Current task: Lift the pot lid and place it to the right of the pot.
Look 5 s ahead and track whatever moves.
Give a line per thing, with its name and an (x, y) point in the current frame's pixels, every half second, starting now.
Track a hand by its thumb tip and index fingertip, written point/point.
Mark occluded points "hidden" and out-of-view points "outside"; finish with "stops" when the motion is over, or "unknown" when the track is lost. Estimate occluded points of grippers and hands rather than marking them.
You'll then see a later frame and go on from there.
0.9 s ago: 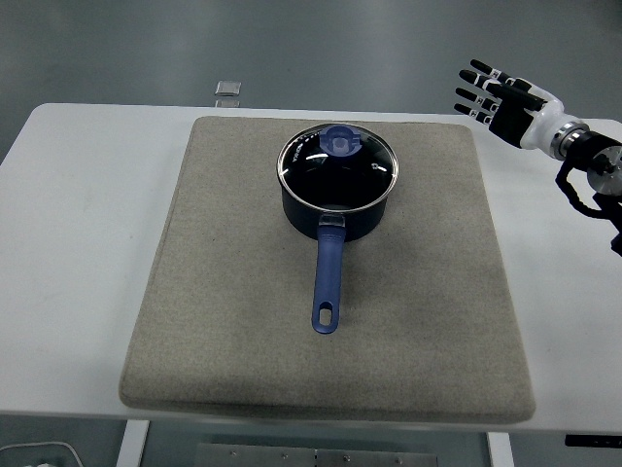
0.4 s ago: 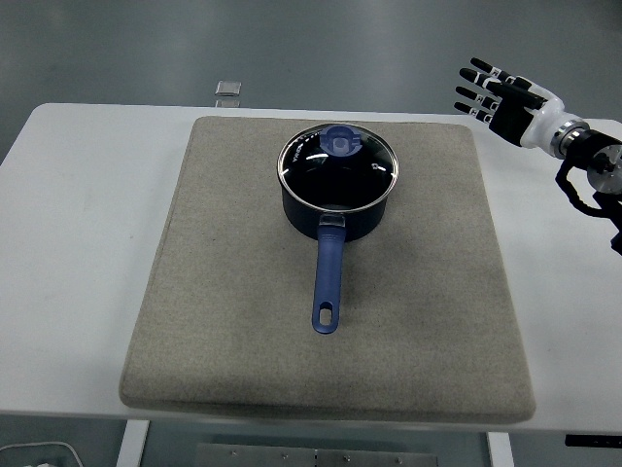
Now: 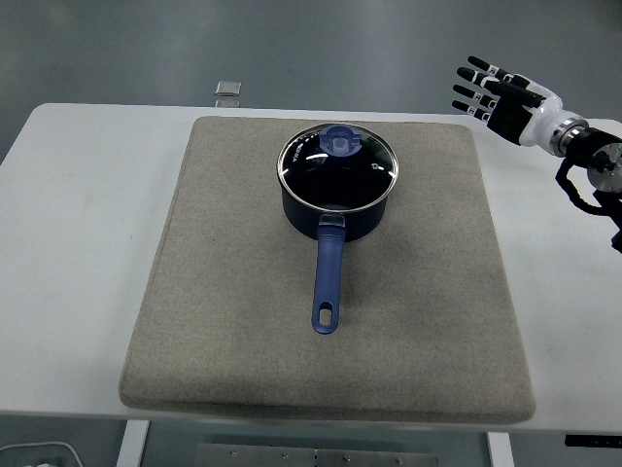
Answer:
glass pot lid with blue knob: (337, 167) (337, 167) (337, 167) (337, 167) (337, 167) (337, 167) (337, 167) (337, 167) (337, 167) (335, 164) (336, 147)
black and white robot hand: (485, 84)/(468, 58) (476, 74)/(455, 42) (443, 89)/(420, 45) (385, 116)/(374, 59) (368, 138)/(336, 77) (368, 156)/(317, 110) (364, 161)/(313, 118) (358, 162)/(310, 127) (357, 161)/(316, 133) (353, 158)/(314, 132) (356, 140)/(316, 117)

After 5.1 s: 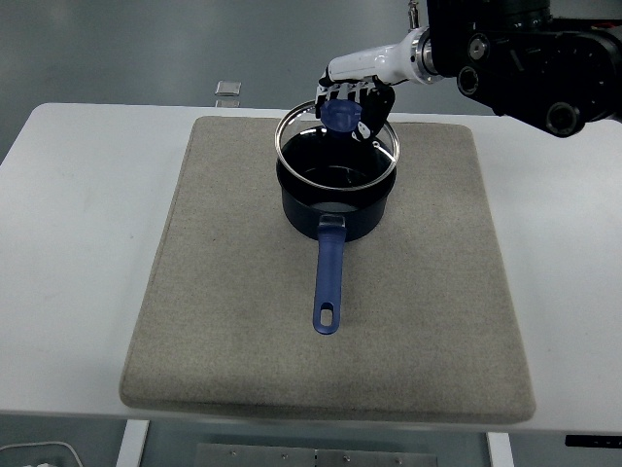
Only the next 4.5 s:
glass pot lid with blue knob: (336, 145) (399, 131) (461, 135) (467, 168) (453, 189) (448, 196) stops
black and white robot hand: (357, 138)/(317, 115) (410, 124)/(380, 100) (472, 129)/(447, 104) (477, 164)/(454, 139) (462, 186)/(441, 160) (456, 196)/(431, 159) (445, 166)/(416, 116) (427, 101)/(419, 42) (456, 61)/(443, 18) (457, 60)/(447, 29)

